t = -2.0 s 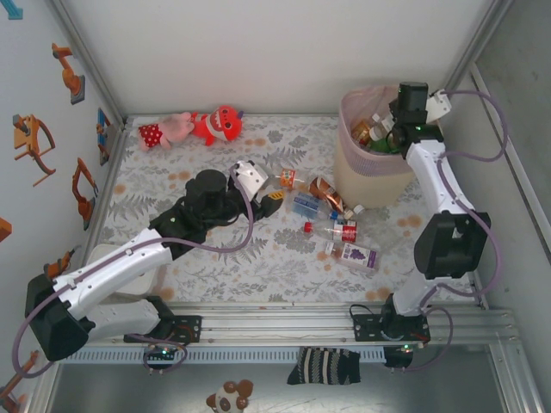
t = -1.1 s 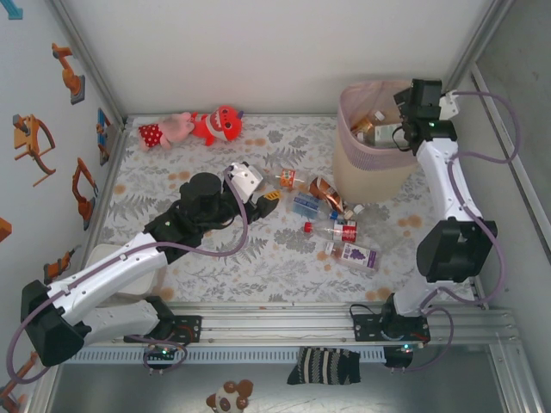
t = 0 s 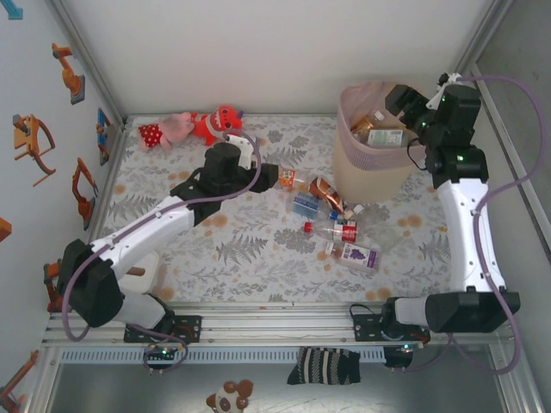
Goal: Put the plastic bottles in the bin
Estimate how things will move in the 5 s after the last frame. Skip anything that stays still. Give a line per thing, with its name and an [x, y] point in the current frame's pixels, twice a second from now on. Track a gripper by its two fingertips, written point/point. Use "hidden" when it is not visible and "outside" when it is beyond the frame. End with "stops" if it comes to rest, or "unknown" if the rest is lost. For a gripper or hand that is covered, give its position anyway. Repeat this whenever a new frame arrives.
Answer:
clear bottle with orange label and cap: [286, 178] [286, 178] [286, 178] [286, 178] [286, 178] [286, 178] [276, 174] [270, 156] [280, 163] [285, 177] [289, 186]
robot's left gripper: [257, 163]/[276, 168] [244, 166]/[255, 154] [252, 176]/[258, 160] [257, 181]/[262, 166] [262, 177]/[265, 166] [265, 176]/[267, 168] [255, 174]/[256, 167] [246, 141]/[249, 135] [265, 129]/[269, 130] [280, 148]/[281, 155] [285, 158]/[285, 166]
robot's right gripper: [395, 92]/[418, 108] [402, 109]/[427, 124] [406, 114]/[432, 129] [408, 115]/[435, 130] [409, 117]/[437, 131] [410, 118]/[438, 132] [411, 118]/[439, 132] [382, 125]/[407, 131] [340, 145]/[359, 134] [290, 181]/[305, 155] [277, 187]/[287, 164]

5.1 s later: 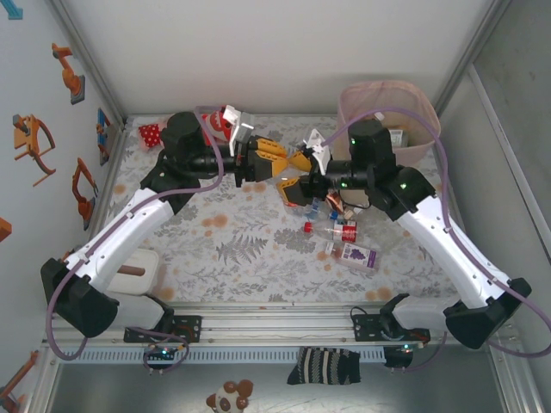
clear bottle with orange label and cap: [289, 186] [300, 171] [342, 124] [385, 95] [386, 128] [382, 136] [378, 130] stops
robot's left gripper: [285, 157]/[285, 165] [280, 145]/[282, 165] [263, 140]/[271, 160] [261, 141]/[269, 159] [261, 144]/[269, 162] [261, 144]/[269, 161] [260, 146]/[269, 162] [257, 148]/[267, 162] [233, 152]/[248, 158] [200, 161]/[218, 162] [173, 171]/[190, 168]
robot's right gripper: [278, 186]/[286, 166] [281, 179]/[290, 162] [339, 107]/[357, 100] [378, 79]/[397, 80] [376, 122]/[394, 122] [370, 132]/[386, 131] [366, 130]/[390, 129] [375, 115]/[402, 114] [348, 148]/[373, 140] [309, 204]/[323, 185] [299, 228]/[305, 210]

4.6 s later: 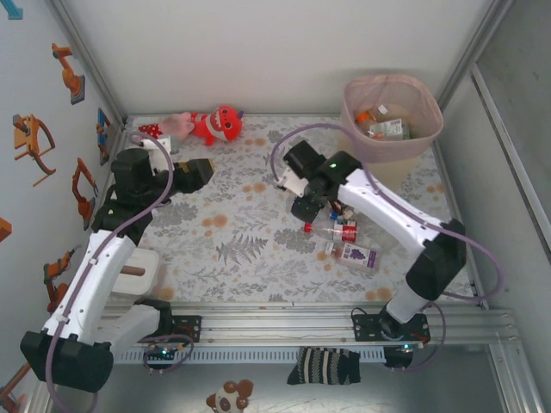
clear bottle with red label and cap: [336, 231] [336, 231] [336, 231] [336, 231] [336, 230] [336, 223] [345, 186] [380, 121] [407, 97] [404, 126] [402, 131]
clear bottle with white label: [387, 130] [387, 130] [387, 130] [387, 130] [387, 130] [387, 130] [387, 130] [387, 130] [387, 130] [384, 130] [377, 126]
robot's left gripper: [194, 163]/[211, 163] [171, 172]/[188, 169] [173, 184]/[189, 181] [172, 183]/[188, 180] [173, 183]/[188, 180] [172, 184]/[187, 180] [172, 183]/[187, 180] [171, 183]/[186, 180] [170, 184]/[185, 181] [166, 183]/[181, 180] [165, 183]/[179, 179]
robot's right gripper: [303, 212]/[315, 192] [300, 230]/[305, 212] [302, 235]/[305, 218] [304, 235]/[307, 222] [305, 232]/[307, 224] [300, 220]/[303, 212] [315, 157]/[323, 150] [392, 73]/[403, 73] [423, 51]/[433, 54] [408, 97]/[417, 98] [395, 110]/[403, 111]

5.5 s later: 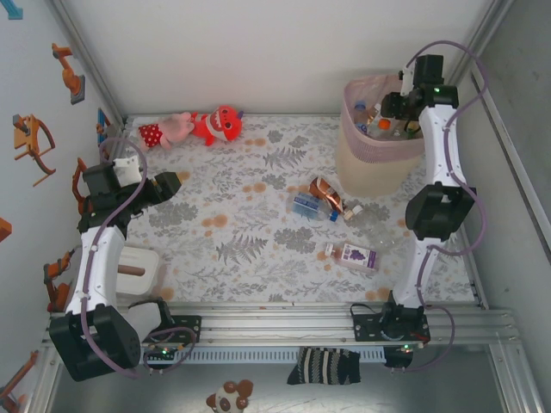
clear bottle with red label and cap: [402, 132] [405, 132] hidden hidden [413, 130] [413, 130] [413, 130] [413, 130] [413, 130] [413, 130] hidden
bottle with purple grape label: [354, 256] [354, 256] [354, 256] [354, 256] [354, 256] [354, 256] [354, 256] [354, 256] [349, 252] [344, 247] [348, 193]
robot's right gripper: [386, 109]/[402, 110] [381, 103]/[393, 103] [377, 125]/[380, 125] [381, 115]/[384, 115] [339, 166]/[346, 162] [320, 231]/[326, 220] [316, 249]/[324, 233] [322, 257]/[328, 242] [327, 256]/[331, 244] [320, 249]/[325, 239] [306, 190]/[315, 180]

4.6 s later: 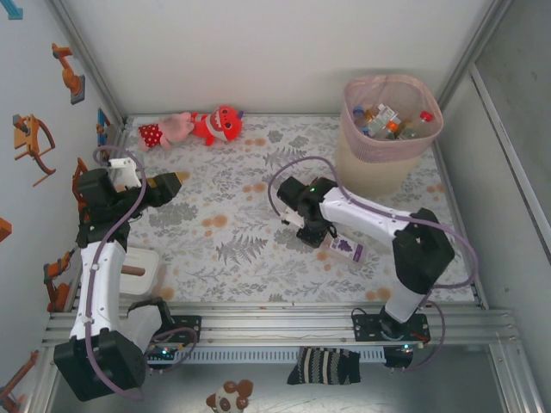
bottle with purple grape label: [343, 246] [349, 179] [362, 114] [382, 85] [374, 98] [373, 106] [373, 106] [372, 112] [372, 118] stops
robot's right gripper: [314, 240]/[319, 230] [311, 171]/[322, 163] [375, 74]/[388, 75] [414, 56]/[421, 65] [392, 71]/[398, 79] [397, 69]/[409, 81] [389, 60]/[394, 64] [375, 95]/[379, 97] [377, 91]/[381, 93] [373, 102]/[376, 103] [388, 87]/[393, 88]

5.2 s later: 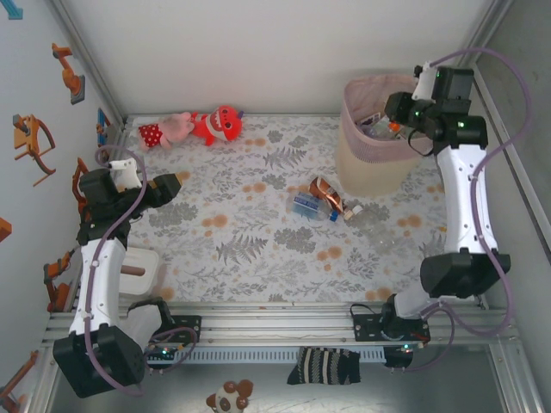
clear bottle with blue label and cap: [311, 206] [311, 206] [311, 206] [311, 206] [312, 208] [310, 204] [300, 173] [341, 116] [385, 85] [373, 108] [371, 119]
robot's right gripper: [387, 103]/[392, 105] [350, 163]/[358, 162] [308, 201]/[320, 190] [291, 200]/[302, 186] [294, 207]/[303, 195] [293, 203]/[302, 193] [283, 161]/[295, 154] [326, 100]/[341, 95] [381, 67]/[396, 66] [366, 93]/[378, 92] [358, 113]/[369, 112]

